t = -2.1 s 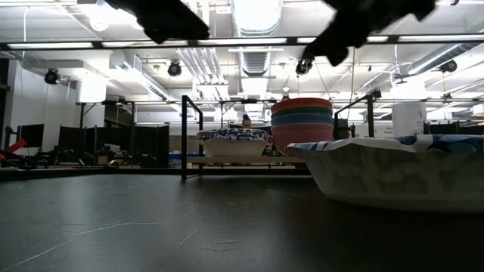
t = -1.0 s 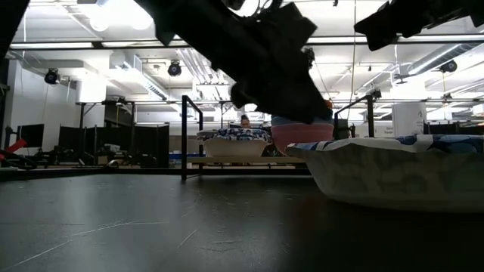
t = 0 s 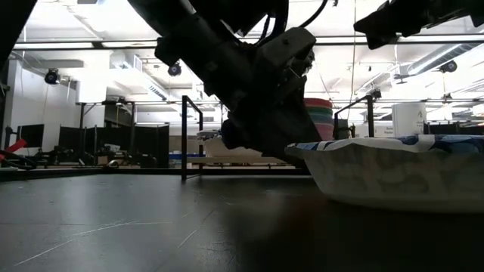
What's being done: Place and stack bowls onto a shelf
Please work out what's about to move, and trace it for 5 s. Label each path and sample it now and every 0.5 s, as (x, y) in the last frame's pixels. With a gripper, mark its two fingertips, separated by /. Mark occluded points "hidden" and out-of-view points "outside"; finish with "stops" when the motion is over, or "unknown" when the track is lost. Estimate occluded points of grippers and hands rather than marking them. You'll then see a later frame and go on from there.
blue patterned paper bowl: (412, 172) (387, 147) (298, 105) (230, 98) (223, 107) (218, 110) (219, 127) stops
left gripper: (319, 161)/(324, 151) (315, 130)/(319, 123) (261, 87)/(264, 84) (211, 81)/(214, 79) (209, 84)/(212, 82) (211, 84)/(215, 82) (202, 77)/(209, 75) (197, 100)/(200, 99) (202, 108)/(205, 106) (208, 106)/(211, 104) (211, 103)/(215, 102)

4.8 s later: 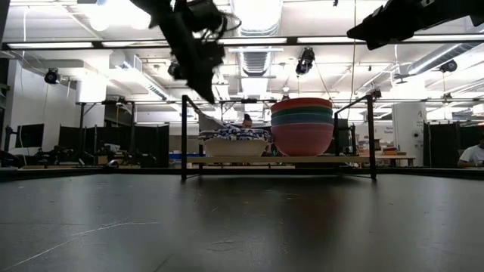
blue patterned paper bowl: (220, 128) (220, 128) (225, 131) (230, 133) (235, 135) stops
left gripper: (212, 104)/(215, 103) (211, 102)/(215, 100) (208, 83)/(211, 81) (204, 64)/(207, 61) (201, 45)/(203, 42) (150, 37)/(150, 33) (119, 46)/(119, 42) (123, 71)/(123, 67) (130, 78)/(129, 74) stops
right gripper: (348, 36)/(346, 32) (347, 35)/(346, 31) (355, 31)/(354, 27) (362, 27)/(361, 23) (370, 23)/(369, 19) (386, 27)/(386, 23) (395, 33)/(395, 28) (391, 41)/(393, 36) (388, 48)/(389, 44) stops

